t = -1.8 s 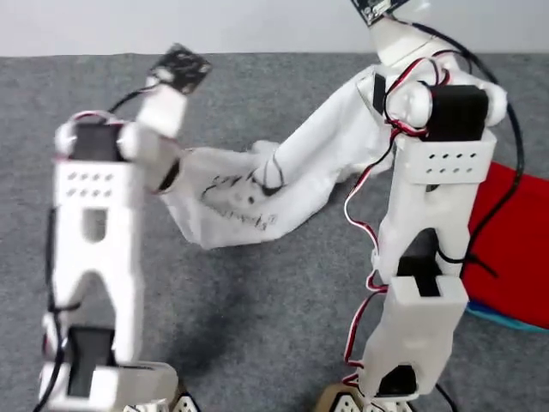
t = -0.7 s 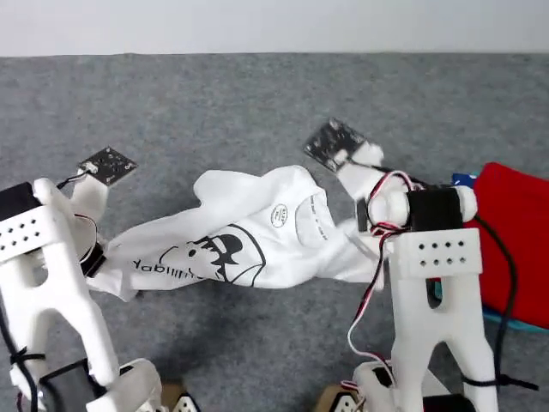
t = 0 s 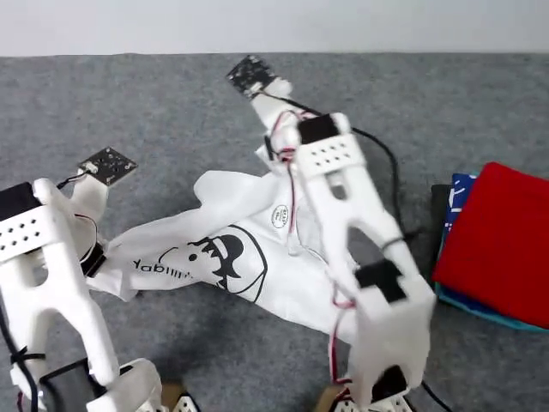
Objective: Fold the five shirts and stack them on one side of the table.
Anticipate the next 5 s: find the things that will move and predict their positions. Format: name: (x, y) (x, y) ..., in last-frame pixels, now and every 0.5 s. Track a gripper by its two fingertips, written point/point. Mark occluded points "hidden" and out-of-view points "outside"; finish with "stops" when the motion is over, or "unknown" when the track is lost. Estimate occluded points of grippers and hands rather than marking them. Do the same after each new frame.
white printed T-shirt: (259, 245) (259, 245) (257, 257) (250, 267) (244, 271) stops
left gripper: (95, 276)/(91, 272) (95, 276)/(91, 272) (95, 276)/(91, 272) (80, 279)/(75, 276) (63, 284)/(59, 280) (59, 285)/(55, 282) stops
right gripper: (276, 178)/(296, 166) (256, 194)/(276, 184) (254, 232)/(268, 224) (262, 265)/(271, 259) (260, 257)/(272, 249) (242, 260)/(257, 249) (233, 266)/(244, 257) (232, 244)/(245, 235) (229, 259)/(243, 250) (228, 282)/(238, 274) (233, 273)/(240, 267)

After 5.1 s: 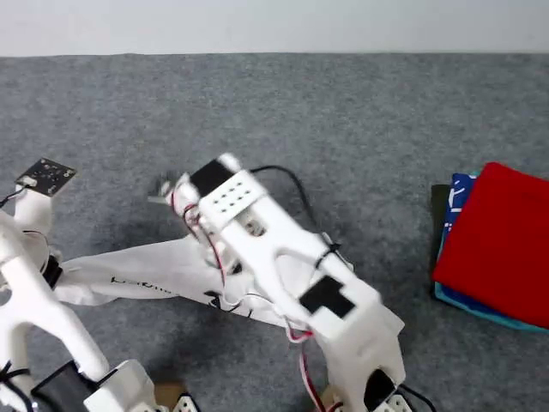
white printed T-shirt: (241, 274) (235, 242) (176, 255) (171, 267) (170, 270) (170, 272) (171, 271) (192, 240) (218, 202) (243, 138) (259, 108)
left gripper: (57, 283)/(52, 280) (37, 223)/(33, 218) (57, 140)/(51, 135) (44, 226)/(38, 221) (55, 266)/(50, 262) (59, 272)/(54, 268) (59, 272)/(54, 268) (69, 216)/(64, 212) (82, 146)/(76, 141) (62, 57)/(55, 53) (23, 22)/(14, 19)
right gripper: (234, 271)/(240, 266) (287, 179)/(293, 173) (339, 112)/(347, 105) (280, 170)/(296, 158) (218, 212)/(235, 199) (193, 237)/(205, 227) (193, 238)/(199, 233) (231, 185)/(237, 180) (279, 119)/(285, 113) (377, 41)/(386, 36) (470, 5)/(482, 1)

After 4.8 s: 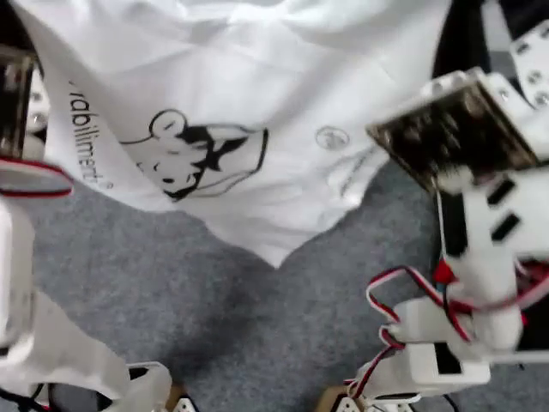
white printed T-shirt: (244, 99) (280, 123) (310, 155) (308, 204) (285, 193) (276, 174) (277, 173) (280, 205) (283, 214) (281, 227) (280, 234)
left gripper: (19, 4)/(10, 2) (28, 49)/(19, 45) (38, 105)/(28, 95) (64, 172)/(54, 154) (137, 124)/(132, 119) (153, 104)/(148, 100) (158, 112)/(153, 107) (160, 175)/(156, 171) (155, 194)/(150, 190) (155, 222)/(151, 219) (157, 251)/(153, 248)
right gripper: (451, 4)/(463, 0) (498, 6)/(509, 2) (534, 23)/(546, 20) (509, 82)/(520, 80) (413, 64)/(419, 59) (376, 50)/(382, 45) (365, 61)/(370, 57) (368, 105)/(373, 100) (378, 129)/(383, 124) (371, 197)/(376, 192) (366, 242)/(371, 237)

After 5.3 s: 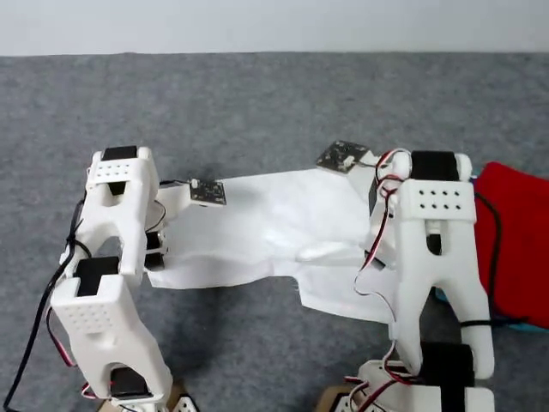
left gripper: (158, 266)/(154, 263) (157, 271)/(149, 268) (153, 261)/(138, 260) (158, 252)/(138, 250) (174, 243)/(156, 237) (212, 244)/(197, 233) (302, 284)/(291, 265) (351, 327)/(341, 301) (360, 321)/(352, 300) (358, 302)/(353, 290) (354, 280)/(351, 275)
right gripper: (366, 255)/(371, 250) (379, 253)/(387, 246) (384, 246)/(399, 237) (392, 245)/(410, 234) (402, 252)/(420, 240) (430, 262)/(449, 251) (500, 288)/(516, 287) (532, 324)/(543, 332) (539, 331)/(547, 341) stops

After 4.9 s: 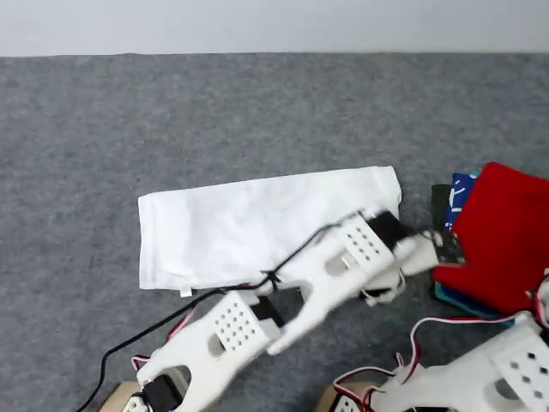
left gripper: (357, 287)/(353, 282) (342, 254)/(339, 249) (334, 233)/(324, 221) (323, 215)/(312, 201) (338, 271)/(328, 255) (300, 249)/(293, 238) (326, 225)/(317, 212) (331, 218)/(323, 206) (295, 223)/(281, 213) (232, 234)/(207, 228) (168, 246)/(134, 244)

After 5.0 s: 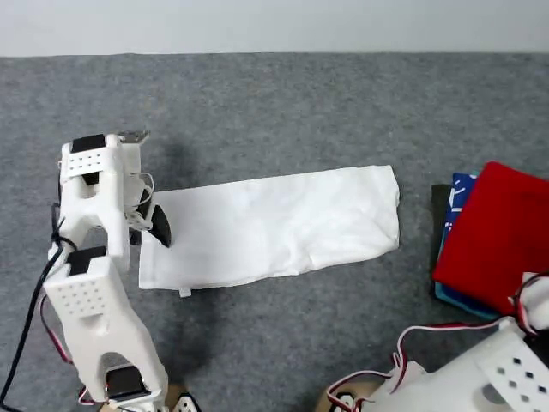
white printed T-shirt: (269, 227) (264, 224) (250, 219) (238, 216) (274, 215) (287, 215) stops
left gripper: (168, 246)/(134, 244) (165, 235)/(143, 232) (148, 210)/(142, 208) (156, 182)/(150, 179) (273, 179)/(267, 176) (328, 196)/(322, 191) (303, 173)/(288, 165) (222, 161)/(206, 157) (137, 174)/(121, 174) (110, 194)/(94, 196) (105, 201)/(89, 203)
right gripper: (528, 334)/(543, 343) (528, 334)/(543, 343) (528, 334)/(543, 343) (528, 334)/(543, 343) (528, 334)/(543, 343) (528, 334)/(543, 343) (528, 334)/(543, 343) (472, 285)/(491, 289) (362, 227)/(384, 224) (302, 208)/(325, 200) (280, 214)/(303, 205)

